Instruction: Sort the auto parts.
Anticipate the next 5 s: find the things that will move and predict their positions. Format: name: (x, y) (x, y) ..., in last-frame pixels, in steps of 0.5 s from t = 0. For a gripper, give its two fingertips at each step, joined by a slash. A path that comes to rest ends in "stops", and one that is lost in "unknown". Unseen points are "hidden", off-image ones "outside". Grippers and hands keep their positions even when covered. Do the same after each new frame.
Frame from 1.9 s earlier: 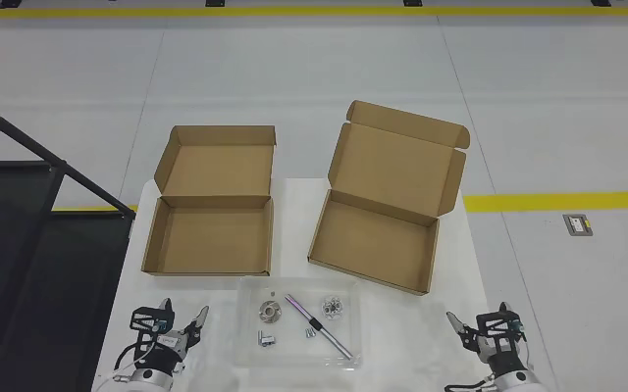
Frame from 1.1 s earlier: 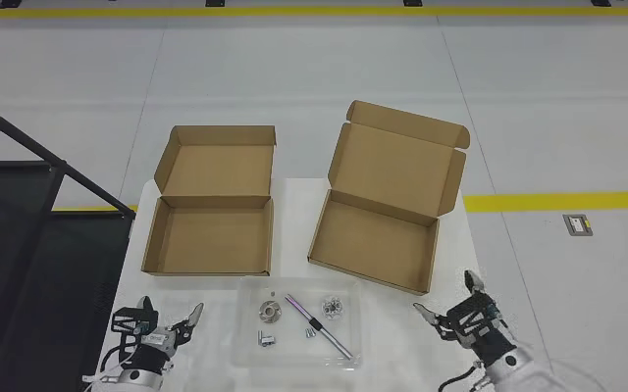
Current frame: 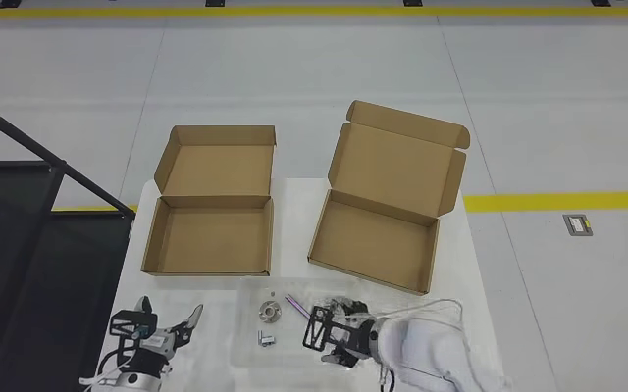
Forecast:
round silver perforated hub: (333, 307) (333, 307) (333, 307) (333, 307) (333, 305) (317, 283) (320, 222) (332, 208) (343, 205) hidden hidden
robot's right gripper: (324, 365)/(341, 296) (315, 349)/(331, 288) (316, 342)/(336, 286) (318, 334)/(337, 285) (325, 320)/(335, 296) (307, 309)/(315, 280) (315, 238)/(331, 213) (312, 232)/(330, 209) (340, 211)/(359, 200) (335, 223)/(352, 210) (334, 226)/(361, 208)

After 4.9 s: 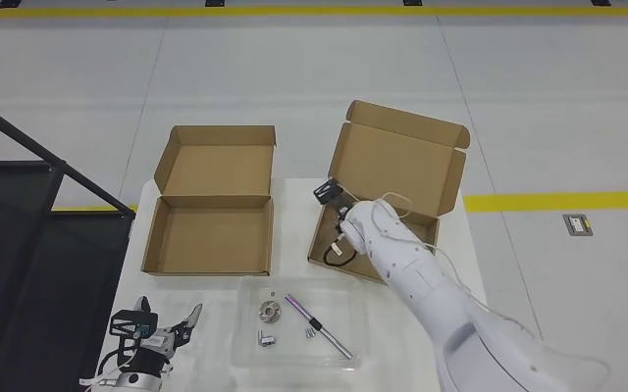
robot's right gripper: (336, 225)/(357, 210) (327, 225)/(368, 199) (312, 215)/(349, 186) (303, 260)/(336, 209) (304, 296)/(328, 233) (308, 320)/(327, 255) (295, 346)/(322, 287) (301, 335)/(329, 297) (308, 328)/(323, 310) (309, 326)/(317, 316) (298, 317)/(299, 316)

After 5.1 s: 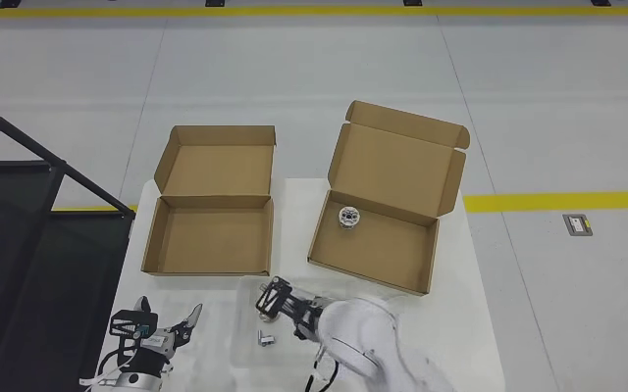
metal rod with black band: (308, 320) (325, 277) (339, 266) (383, 243) (386, 247) (386, 250) (382, 250) stops
robot's right gripper: (296, 314)/(296, 313) (307, 268)/(307, 266) (323, 244)/(324, 243) (371, 233)/(372, 232) (384, 242)/(385, 241) (375, 245)/(386, 239) (368, 243)/(383, 236) (346, 267)/(360, 251) (303, 347)/(318, 299) (296, 354)/(319, 293) (298, 350)/(317, 317)

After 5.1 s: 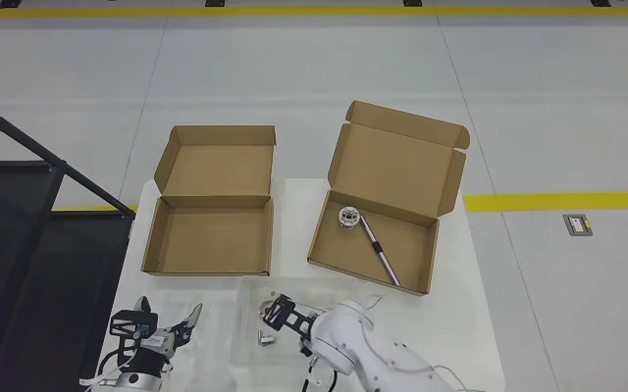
small metal pin: hidden hidden hidden hidden hidden hidden hidden (344, 252) (333, 247) stops
small metal pin: hidden hidden hidden hidden (303, 332) (297, 335) (287, 335) (283, 319) (287, 315) hidden hidden
robot's right gripper: (299, 349)/(317, 319) (304, 346)/(318, 325) (309, 338)/(315, 329) (311, 316)/(312, 315) (328, 276)/(328, 275) (349, 245)/(350, 245) (353, 247)/(354, 247) (343, 251)/(357, 240) (308, 304)/(318, 284) (279, 338)/(286, 317) (280, 337)/(284, 320)

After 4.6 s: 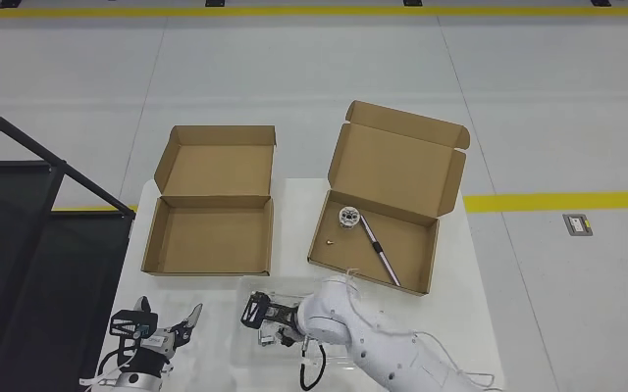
robot's right gripper: (276, 340)/(283, 319) (281, 335)/(285, 318) (292, 340)/(295, 324) (292, 349)/(294, 330) (284, 346)/(285, 332) (280, 337)/(281, 321) (280, 333)/(282, 317) (276, 319)/(276, 319) (266, 287)/(266, 286) (309, 249)/(309, 248) (329, 237)/(330, 236)

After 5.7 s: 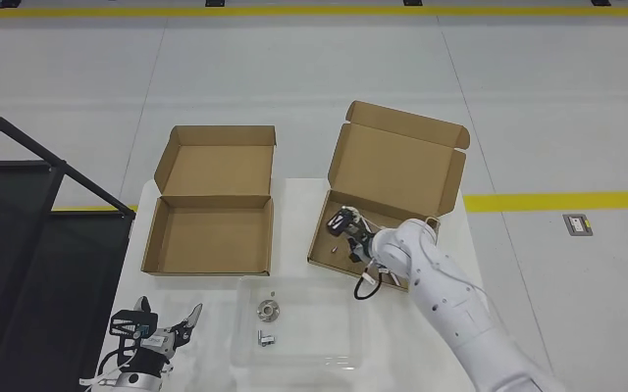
small metal pin: hidden hidden hidden (370, 260) (371, 259) hidden (361, 266) (357, 266) (353, 263) (351, 260) (349, 258)
robot's left gripper: (138, 299)/(203, 306) (138, 299)/(203, 306) (138, 299)/(203, 306) (154, 278)/(217, 304) (209, 263)/(241, 324) (211, 264)/(241, 325) (244, 263)/(250, 328) (268, 273)/(262, 337) (277, 282)/(267, 345) (279, 284)/(261, 345) (277, 295)/(260, 343)
robot's right gripper: (349, 248)/(349, 248) (346, 252)/(357, 242) (338, 250)/(343, 244) (323, 302)/(340, 254) (329, 343)/(339, 271) (328, 337)/(341, 265) (351, 319)/(382, 244) (384, 322)/(425, 250) (403, 306)/(453, 243) (409, 311)/(457, 251) (408, 314)/(455, 256)

